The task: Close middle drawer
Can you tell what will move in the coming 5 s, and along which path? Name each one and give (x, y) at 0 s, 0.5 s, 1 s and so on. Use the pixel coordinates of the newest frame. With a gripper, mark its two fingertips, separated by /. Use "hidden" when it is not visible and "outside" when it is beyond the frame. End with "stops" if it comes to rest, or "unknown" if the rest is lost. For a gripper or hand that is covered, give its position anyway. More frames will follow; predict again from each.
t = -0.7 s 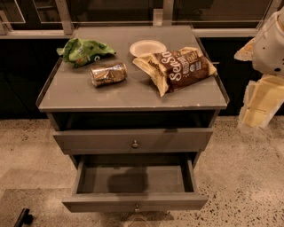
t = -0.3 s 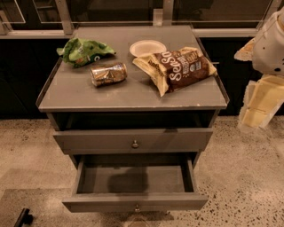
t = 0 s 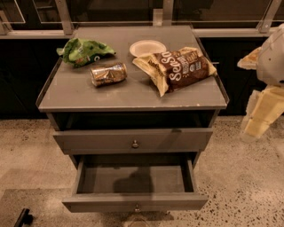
gray wooden drawer with metal knob: (135, 183) (135, 183) (135, 183) (135, 183) (135, 183) (135, 183) (135, 183) (135, 183) (135, 183) (135, 182) (135, 176)
robot gripper: (238, 65)/(248, 137) (231, 106)/(232, 174) (213, 151)/(201, 208) (203, 172)/(195, 205) (196, 188)/(192, 205) (191, 201)/(190, 208) (186, 208)/(185, 212) (181, 211)/(180, 215) (179, 209)/(178, 213) (177, 203)/(177, 207) (176, 196)/(176, 199)

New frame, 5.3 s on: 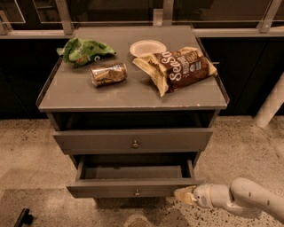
gray wooden drawer with metal knob: (135, 172) (135, 171) (135, 168) (135, 163) (135, 161) (135, 160) (135, 157) stops
robot gripper: (175, 191)/(175, 194) (171, 189)/(171, 192) (168, 180)/(168, 183) (167, 171)/(167, 175) (166, 168)/(166, 172) (165, 170)/(165, 173) (159, 166)/(159, 169) (164, 166)/(164, 169) (177, 167)/(177, 170) (180, 165)/(175, 172) (182, 164)/(174, 174)

